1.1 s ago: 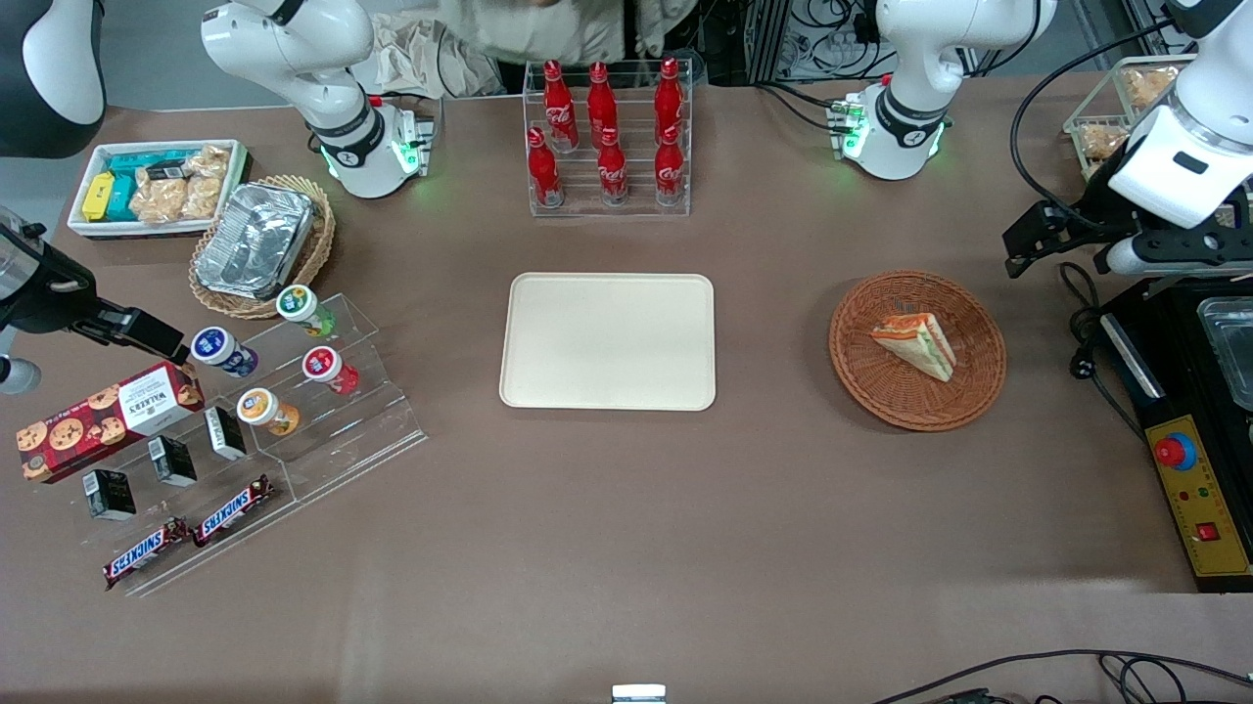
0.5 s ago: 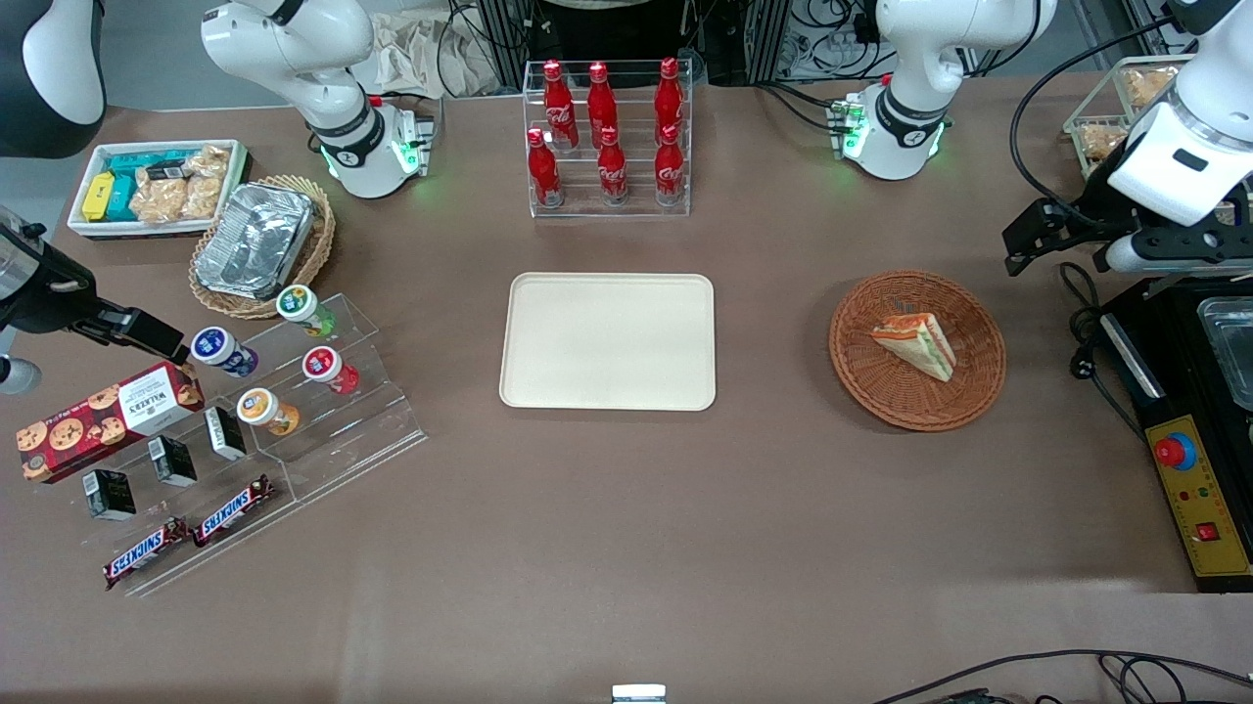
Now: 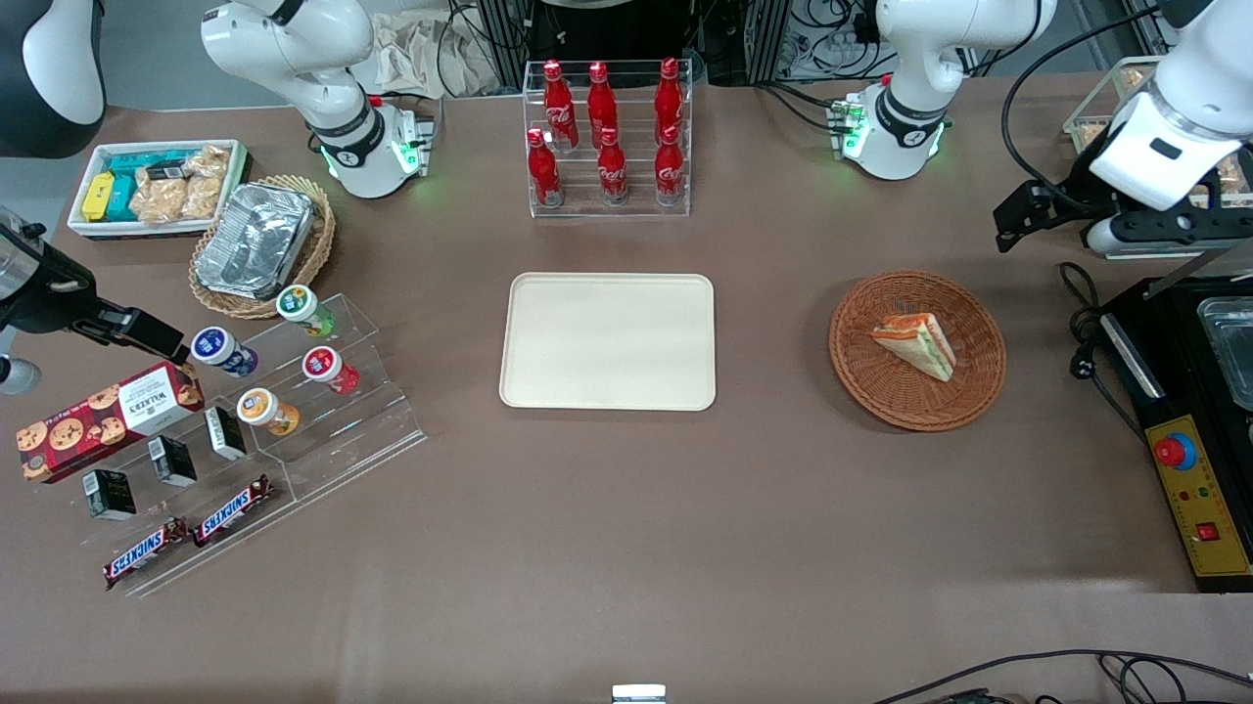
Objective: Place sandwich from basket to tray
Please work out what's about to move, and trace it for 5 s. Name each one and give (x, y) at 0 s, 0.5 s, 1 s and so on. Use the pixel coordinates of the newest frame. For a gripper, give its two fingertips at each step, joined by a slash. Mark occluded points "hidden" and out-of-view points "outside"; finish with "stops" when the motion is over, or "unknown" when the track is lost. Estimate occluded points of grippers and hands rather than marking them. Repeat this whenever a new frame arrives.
wrapped triangular sandwich: (918, 344) (918, 344) (918, 344) (918, 344) (918, 344) (918, 344) (921, 341) (942, 322) (978, 296) (935, 274) (815, 273)
gripper: (999, 249)/(1075, 246) (965, 267)/(1025, 253) (941, 291)/(986, 265) (925, 322)/(964, 292) (916, 344)/(948, 311) (909, 348)/(938, 315) (910, 345)/(930, 323) (931, 323)/(944, 310) (980, 293)/(991, 284) (937, 258)/(951, 251) (786, 244)/(800, 239)

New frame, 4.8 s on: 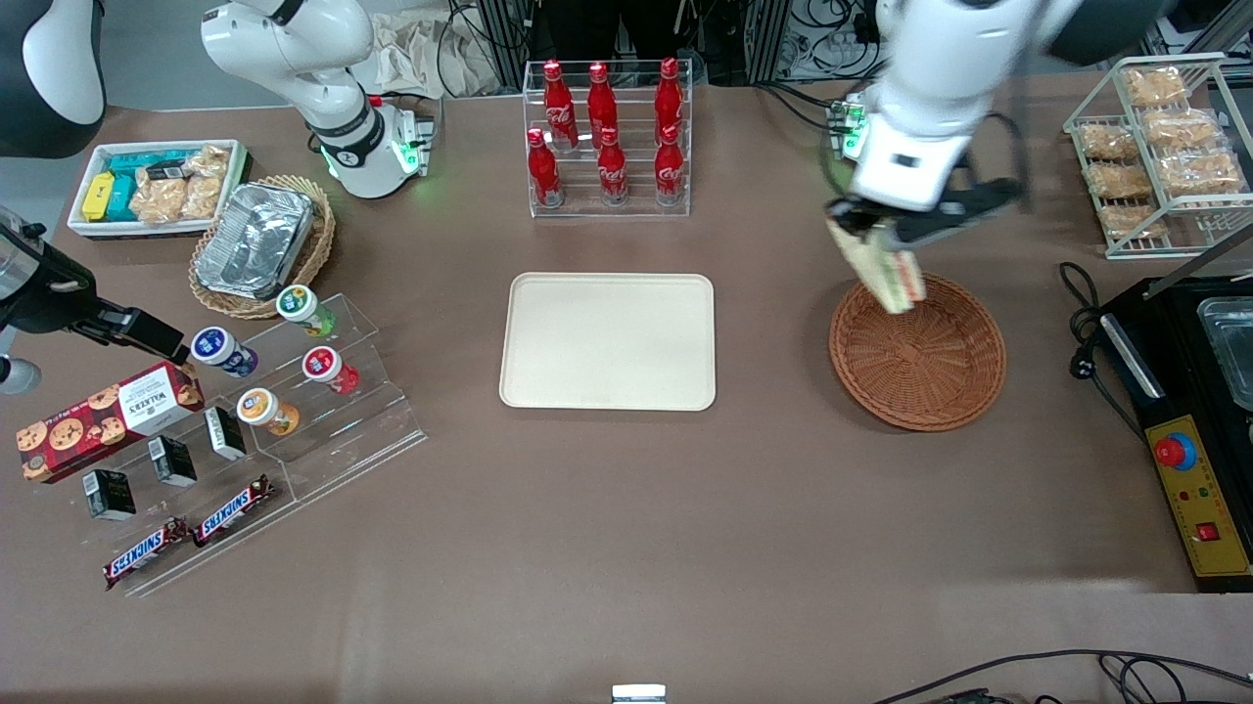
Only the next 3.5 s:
wrapped triangular sandwich: (879, 264) (749, 281) (715, 322) (697, 333) (690, 339) stops
gripper: (863, 244)/(877, 238) (729, 256)/(743, 252) (692, 299)/(704, 296) (667, 307)/(678, 305) (674, 325)/(684, 323) (674, 327)/(696, 324) (693, 333)/(744, 322) (790, 340)/(851, 325)

